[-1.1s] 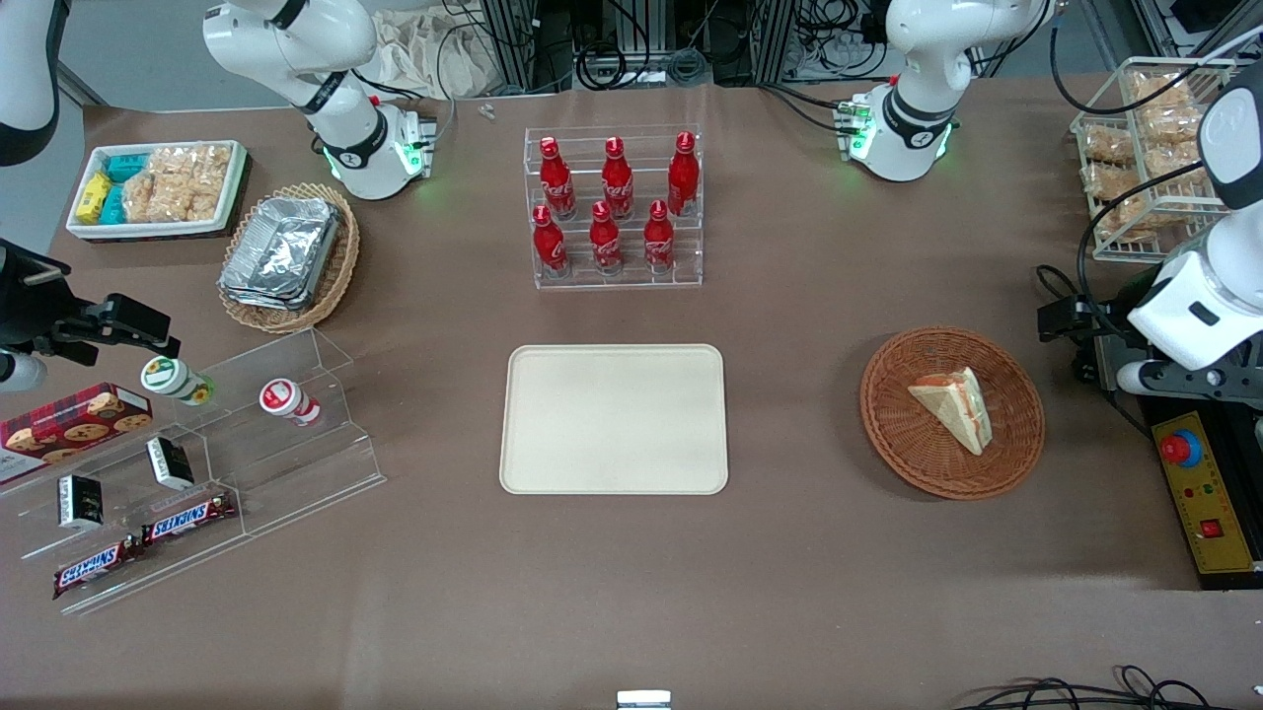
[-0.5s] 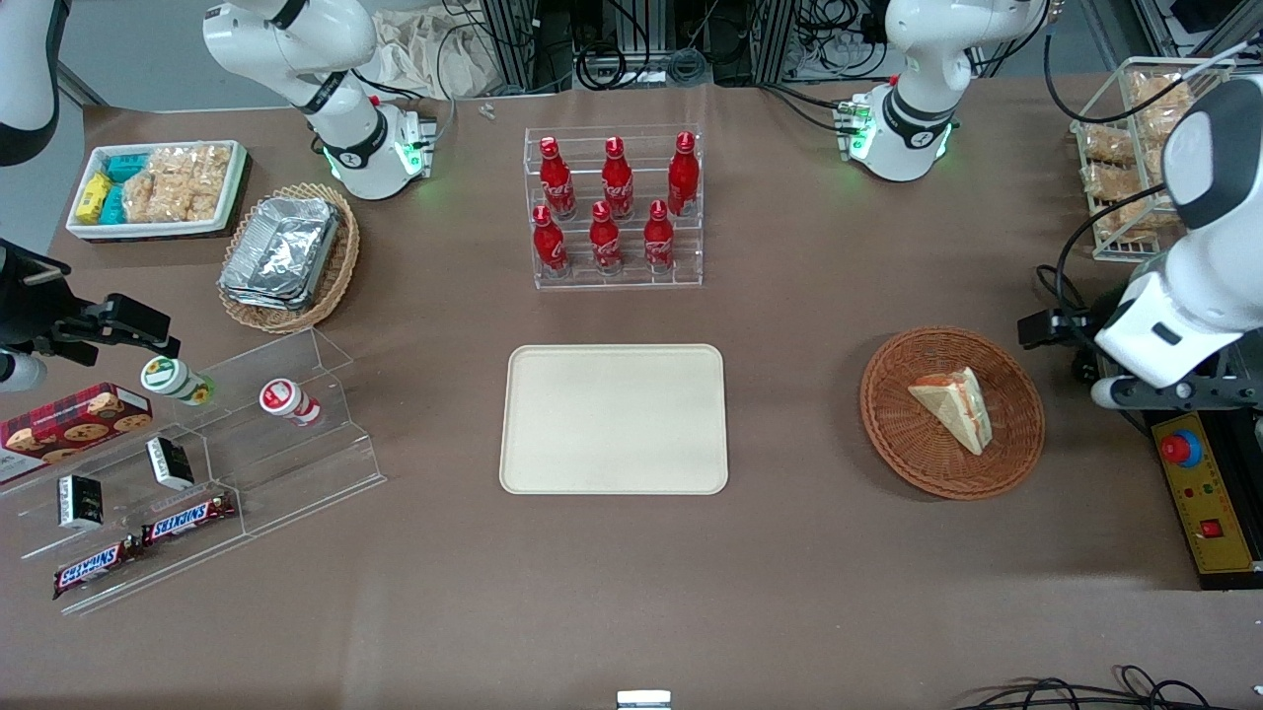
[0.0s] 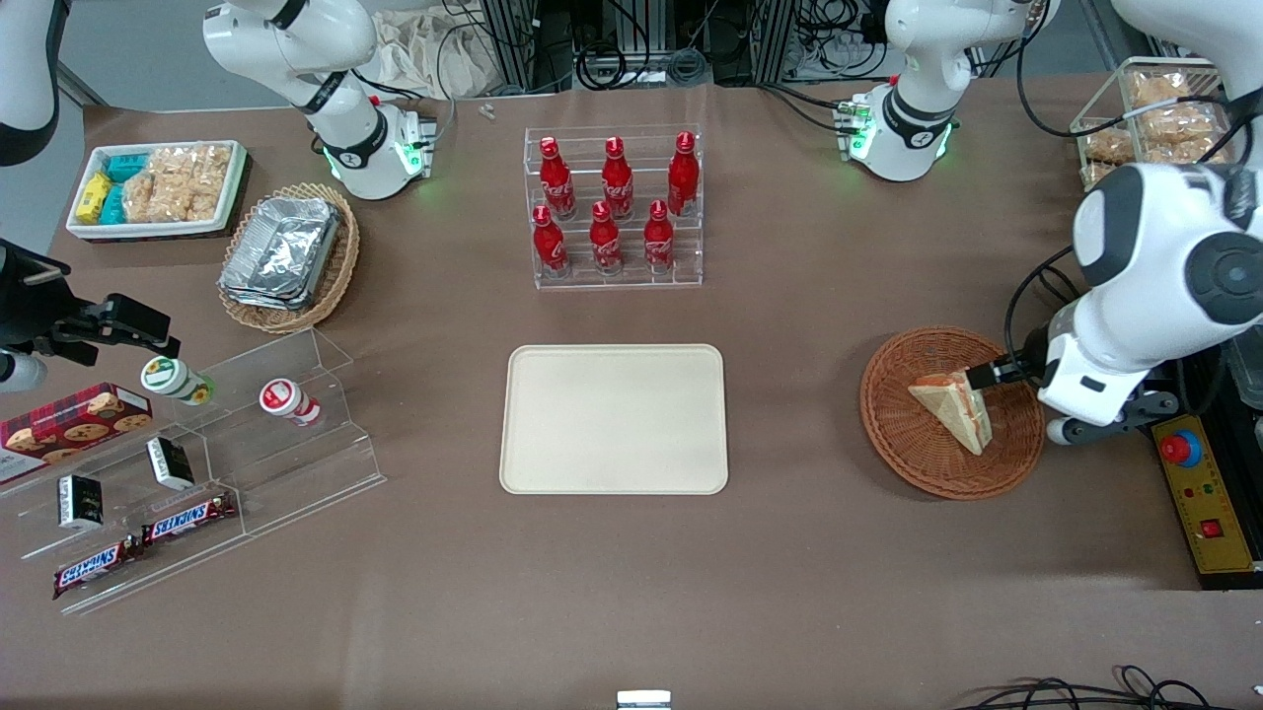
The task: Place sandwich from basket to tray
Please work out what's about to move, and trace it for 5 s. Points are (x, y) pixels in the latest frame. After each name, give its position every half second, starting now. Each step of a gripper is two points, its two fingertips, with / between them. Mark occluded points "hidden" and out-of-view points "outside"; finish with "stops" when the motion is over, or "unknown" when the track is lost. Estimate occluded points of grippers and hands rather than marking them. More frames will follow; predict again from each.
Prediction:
wrapped triangular sandwich: (955, 406) (955, 406) (955, 406) (955, 406) (955, 406) (966, 405) (978, 395) (931, 364) (766, 383) (700, 410) (690, 418)
gripper: (978, 393)/(1039, 372) (950, 410)/(999, 384) (951, 418)/(995, 387) (947, 414)/(989, 383) (942, 413)/(975, 386) (951, 410)/(965, 399) (997, 386)/(1007, 379) (944, 345)/(957, 339) (753, 347)/(765, 346) (695, 385)/(706, 386) (693, 392)/(703, 392)

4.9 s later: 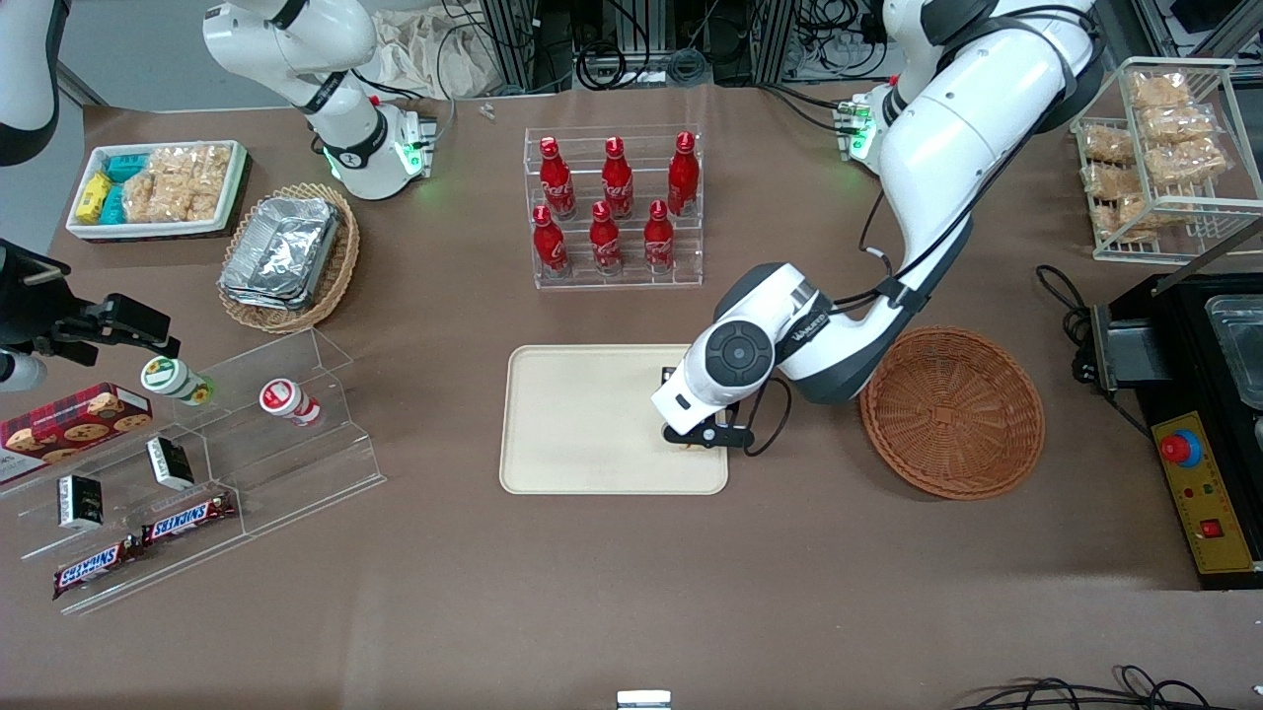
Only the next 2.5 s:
gripper: (692, 390)/(702, 391) (687, 407)/(697, 408) (684, 415)/(700, 416) (671, 419)/(723, 419) (752, 409)/(818, 402) (938, 362)/(1016, 365)

